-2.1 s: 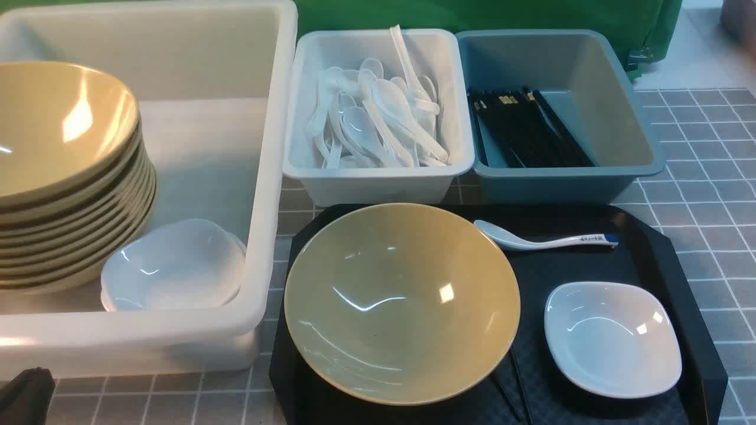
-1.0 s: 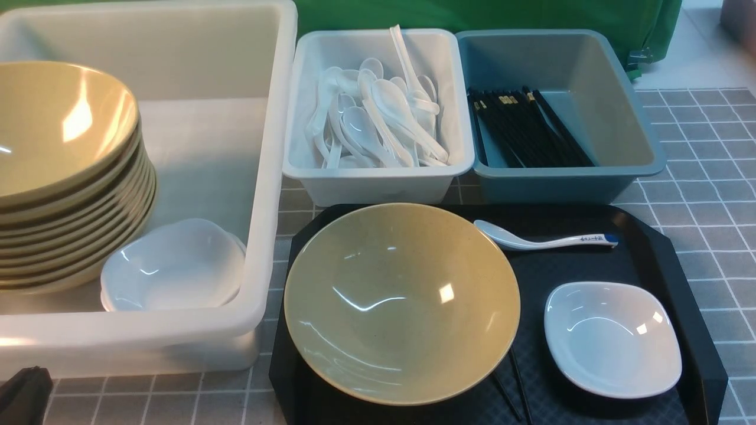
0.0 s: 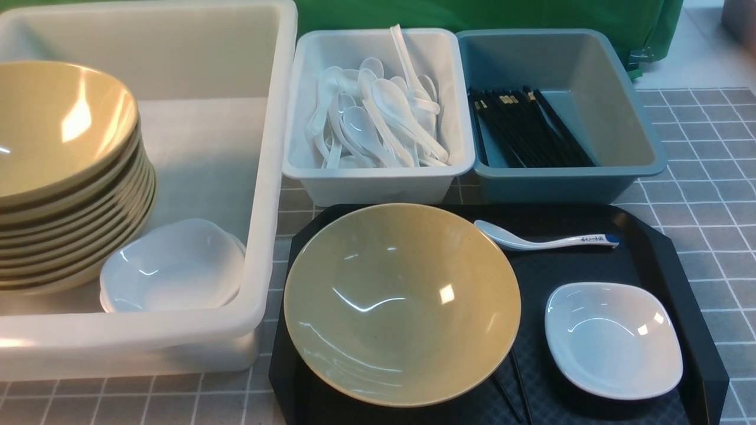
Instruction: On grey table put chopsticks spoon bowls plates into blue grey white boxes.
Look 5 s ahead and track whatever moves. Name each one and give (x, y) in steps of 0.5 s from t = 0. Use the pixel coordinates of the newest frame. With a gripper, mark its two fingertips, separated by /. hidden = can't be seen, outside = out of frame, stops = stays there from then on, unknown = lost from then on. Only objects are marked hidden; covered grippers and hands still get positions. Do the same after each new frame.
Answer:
large beige bowl: (402, 303) (402, 303) (414, 309) (430, 316) (443, 322) (444, 323) (447, 274) (276, 141) (32, 68) (18, 120) (17, 119)
robot's left gripper: outside outside (333, 207)/(333, 207) (478, 329)/(478, 329) (486, 267)/(503, 281) (367, 242)/(403, 269) (390, 252)/(391, 253) (205, 16)/(206, 16) outside outside outside

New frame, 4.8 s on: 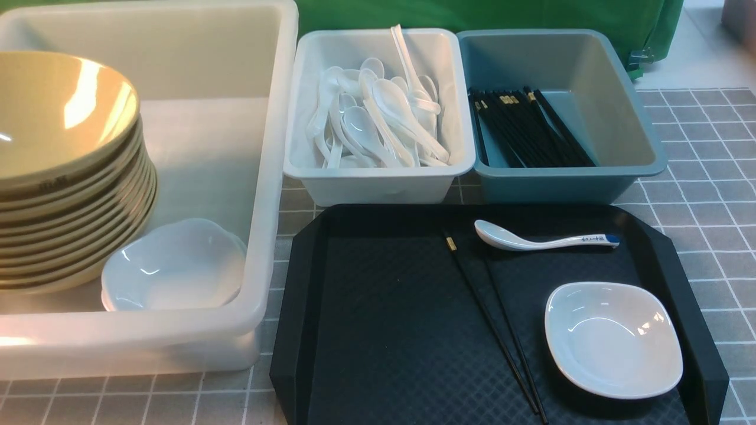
small white square dish: (613, 340) (613, 340) (613, 340) (567, 340) (567, 343) (561, 326) (294, 212) (193, 233) (170, 264) stops
black chopstick: (514, 339) (514, 339) (514, 339) (514, 339) (513, 339) (509, 337) (508, 336) (508, 336) (508, 336) (508, 336) (497, 341)
robot's left gripper: outside outside (33, 193)/(33, 193) (81, 331)/(81, 331) (82, 309)/(83, 309) (48, 286)/(48, 286) outside outside stops
robot's right gripper: outside (722, 391)/(729, 387) (616, 337)/(622, 334) (519, 343)/(524, 339) (595, 322)/(629, 311) (594, 320)/(607, 315) (357, 157)/(362, 155) (208, 205)/(236, 193) (481, 286)/(510, 261) (482, 316)/(517, 305) (449, 328)/(480, 309)

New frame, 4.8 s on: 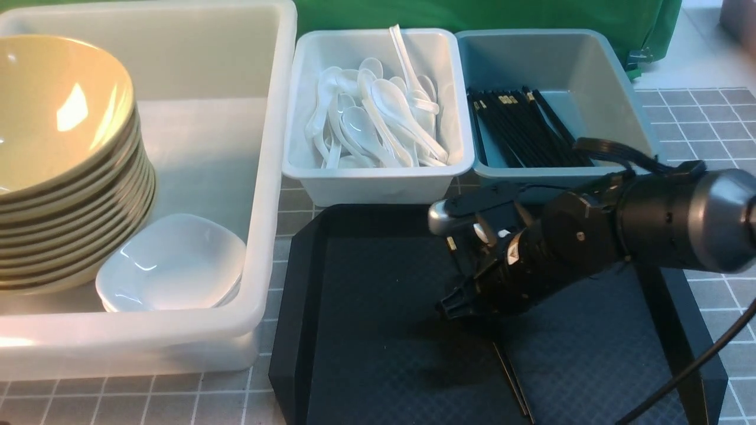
black chopstick with gold band: (488, 322) (474, 343) (477, 343) (474, 350) (471, 358) (465, 340) (464, 338) (464, 338) hidden (528, 114) (537, 126)
black chopstick: (508, 336) (475, 351) (451, 359) (456, 360) (464, 360) (456, 358) stops
robot's right gripper: (454, 321)/(495, 306) (449, 325)/(456, 319) (459, 278)/(461, 275) (416, 354)/(451, 312) (418, 332)/(424, 323) (450, 147)/(453, 145) (430, 330)/(445, 303) (427, 306)/(429, 302) (481, 1)/outside (486, 210)/(509, 188) (428, 361)/(440, 331)

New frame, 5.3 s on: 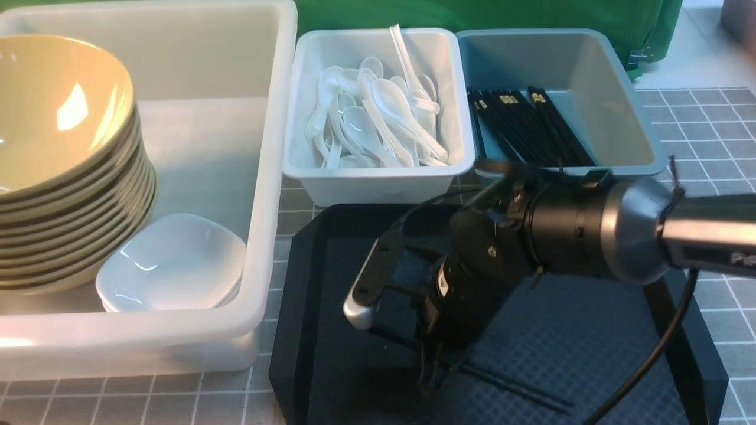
black chopstick: (459, 366) (529, 133) (572, 97) (573, 127) stops
white spoon with blue tip: hidden (543, 238) (543, 238) (540, 238) (509, 227) (427, 173) (373, 137) stops
robot's right gripper: (435, 353)/(437, 348) outside (519, 157)/(546, 136) (483, 252)/(503, 233) (416, 173)/(421, 167) (340, 54)/(370, 33) (549, 34)/(552, 31) (739, 293)/(743, 290) outside outside outside

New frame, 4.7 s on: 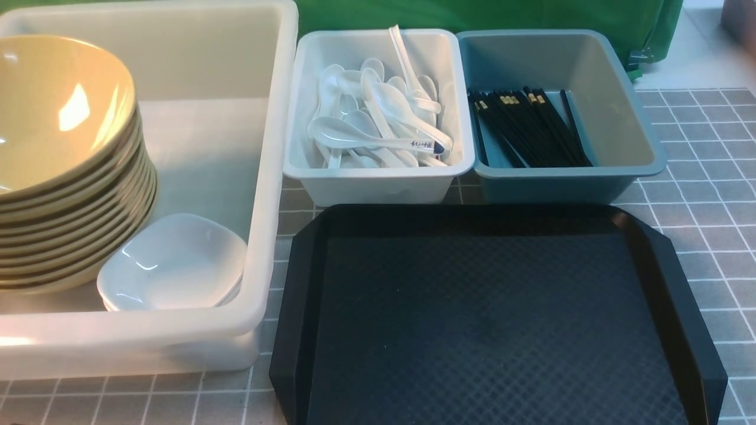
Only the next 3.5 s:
robot's left gripper: outside outside outside (29, 349)/(30, 349) (53, 380)/(53, 380) stops

